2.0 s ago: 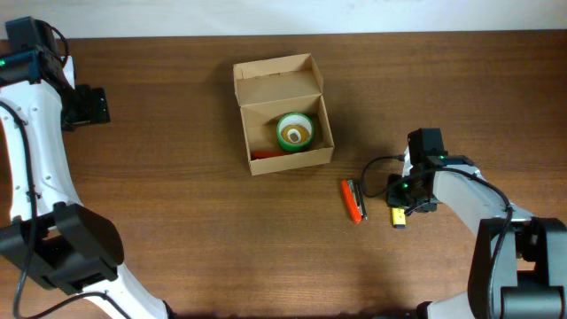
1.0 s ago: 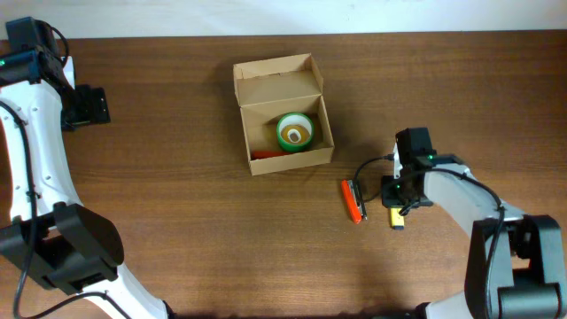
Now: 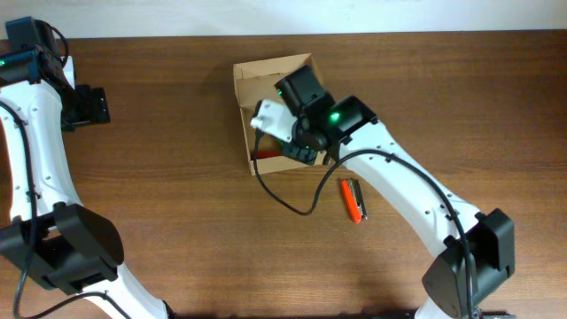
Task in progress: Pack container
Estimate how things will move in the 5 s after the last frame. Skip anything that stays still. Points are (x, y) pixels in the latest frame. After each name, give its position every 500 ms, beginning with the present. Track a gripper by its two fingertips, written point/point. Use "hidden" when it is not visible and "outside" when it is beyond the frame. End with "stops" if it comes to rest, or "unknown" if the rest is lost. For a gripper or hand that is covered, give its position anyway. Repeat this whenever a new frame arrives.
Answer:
orange stapler: (353, 200) (353, 200) (353, 200) (353, 200) (353, 200) (353, 200) (353, 200) (354, 174) (355, 108) (296, 133) (286, 149)
robot's right gripper: (291, 138)/(291, 135) (281, 131)/(281, 128) (286, 147)/(286, 144) (277, 139)/(282, 123) (393, 77)/(413, 75) (358, 196)/(385, 193) (342, 210)/(370, 204) (350, 201)/(353, 200) (354, 104)/(358, 102) (291, 135)/(292, 132) (284, 150)/(284, 147)

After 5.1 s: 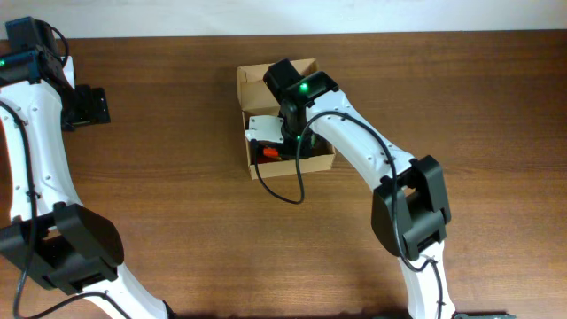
orange stapler: (284, 152) (272, 153) (270, 154) (270, 154) (270, 154) (270, 154) (270, 154) (270, 153) (268, 155) stops
cardboard box: (285, 119) (285, 119) (285, 119) (285, 119) (285, 119) (285, 119) (285, 119) (286, 109) (278, 109) (277, 122) (278, 136)
robot's left gripper: (48, 128)/(100, 120) (48, 128)/(100, 120) (48, 128)/(100, 120) (125, 79)/(132, 76) (205, 79)/(205, 79) (228, 90)/(228, 90) (251, 107)/(251, 107) (251, 74)/(251, 74) (254, 58)/(254, 58) (277, 72)/(277, 72) (267, 89)/(267, 89)
robot's right gripper: (284, 153)/(284, 150) (275, 146)/(282, 127) (304, 67)/(306, 65) (430, 50)/(430, 50) (367, 81)/(367, 81) (335, 85)/(335, 85) (332, 91)/(332, 91) (323, 92)/(323, 92) (316, 49)/(316, 49) (317, 73)/(317, 73) (314, 84)/(314, 84)

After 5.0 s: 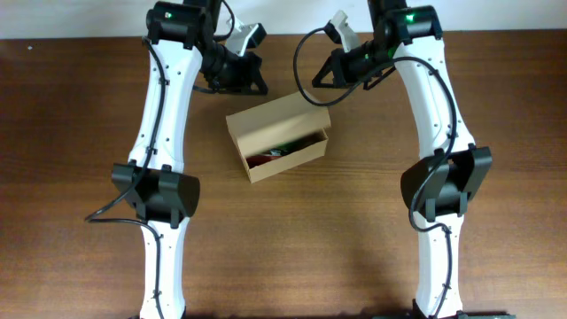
robot's left gripper: (267, 89)/(267, 89) (227, 75)/(227, 75) (193, 65)/(193, 65) (207, 74)/(207, 74) (202, 73)/(202, 73) (188, 62)/(188, 62) (174, 106)/(174, 106) (177, 99)/(177, 99) (209, 133)/(209, 133) (216, 134)/(216, 134) (225, 123)/(225, 123)
robot's right gripper: (314, 84)/(314, 84) (304, 114)/(304, 114) (302, 144)/(302, 144) (291, 133)/(291, 133) (292, 144)/(292, 144) (313, 100)/(313, 100) (374, 93)/(374, 93) (384, 113)/(384, 113) (375, 135)/(375, 135) (362, 145)/(362, 145) (360, 145)/(360, 145)

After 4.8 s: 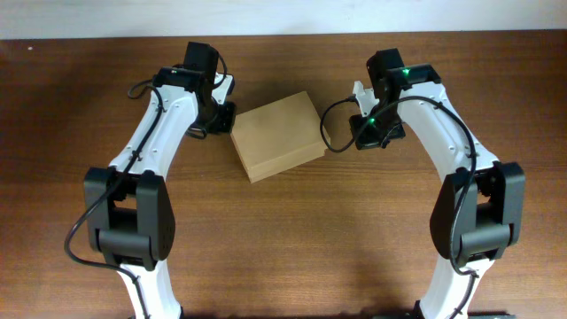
robot's left gripper: (223, 127)/(223, 127) (232, 135)/(232, 135) (239, 130)/(239, 130) (234, 127)/(234, 127) (182, 109)/(182, 109) (131, 77)/(135, 78) (86, 64)/(142, 66) stops
robot's right gripper: (360, 145)/(360, 145) (360, 144)/(360, 144) (351, 139)/(351, 139) (322, 149)/(322, 149) (375, 134)/(375, 134) (418, 73)/(425, 72) (411, 65)/(464, 58) (411, 65)/(464, 58) (421, 30)/(479, 22) (418, 138)/(476, 128) (391, 195)/(442, 179)

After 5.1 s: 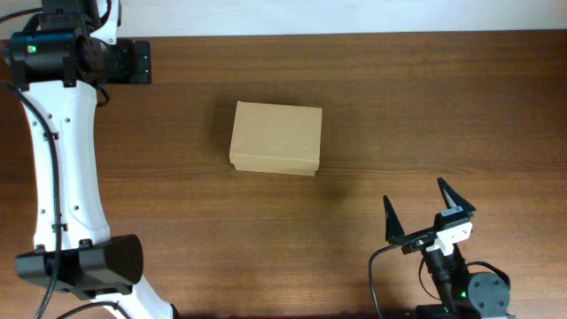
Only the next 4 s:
robot's left gripper: (86, 64)/(142, 66) (86, 64)/(142, 66) (86, 64)/(142, 66) (84, 62)/(141, 64) (105, 86)/(168, 91) (138, 183)/(190, 185) (144, 193)/(194, 195) stops
robot's right gripper: (388, 196)/(438, 179) (379, 201)/(424, 185) stops

